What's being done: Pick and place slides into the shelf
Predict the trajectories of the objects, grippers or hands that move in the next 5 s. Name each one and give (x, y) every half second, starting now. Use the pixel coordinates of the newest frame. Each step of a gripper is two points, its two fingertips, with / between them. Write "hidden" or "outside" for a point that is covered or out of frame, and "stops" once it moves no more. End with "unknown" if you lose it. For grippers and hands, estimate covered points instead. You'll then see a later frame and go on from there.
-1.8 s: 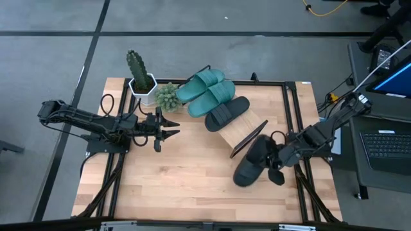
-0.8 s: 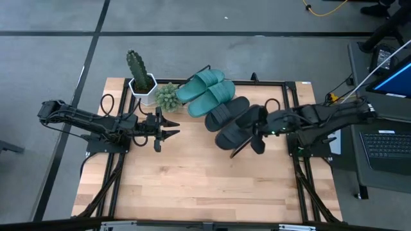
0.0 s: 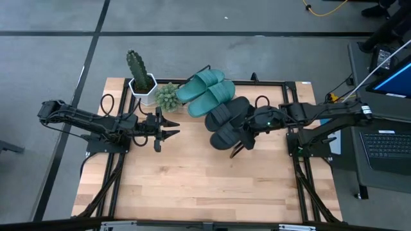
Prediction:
robot's left gripper: (180, 125)/(180, 131) (180, 125)/(180, 131) (180, 125)/(180, 131) (180, 125)/(180, 131) (180, 125)/(180, 131) (180, 125)/(180, 131) (180, 125)/(180, 131) (180, 125)/(180, 131) (180, 125)/(180, 131) (180, 124)/(180, 129) (173, 116)/(173, 122)
robot's right gripper: (234, 130)/(234, 130) (236, 131)/(236, 131) (239, 131)/(239, 131) (240, 125)/(240, 125) (241, 127)/(242, 125) (240, 126)/(244, 121) (241, 128)/(246, 120) (242, 123)/(246, 115) (241, 122)/(246, 114) (236, 120)/(241, 112) (234, 113)/(234, 113)

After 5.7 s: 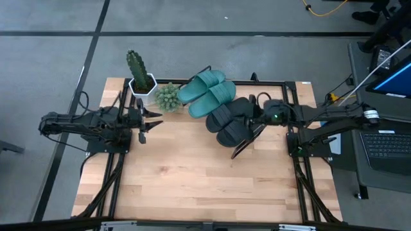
robot's left gripper: (163, 115)/(163, 121) (159, 114)/(160, 119) (160, 117)/(161, 123) (163, 123)/(163, 128) (164, 127)/(163, 132) stops
robot's right gripper: (230, 118)/(230, 117) (237, 128)/(237, 127) (237, 128)/(237, 127) (236, 129)/(236, 128) (243, 134)/(243, 132) (254, 135)/(254, 134) (258, 138)/(257, 136) (259, 145)/(258, 144) (259, 145)/(258, 144) (261, 142)/(261, 141) (261, 142)/(261, 141)

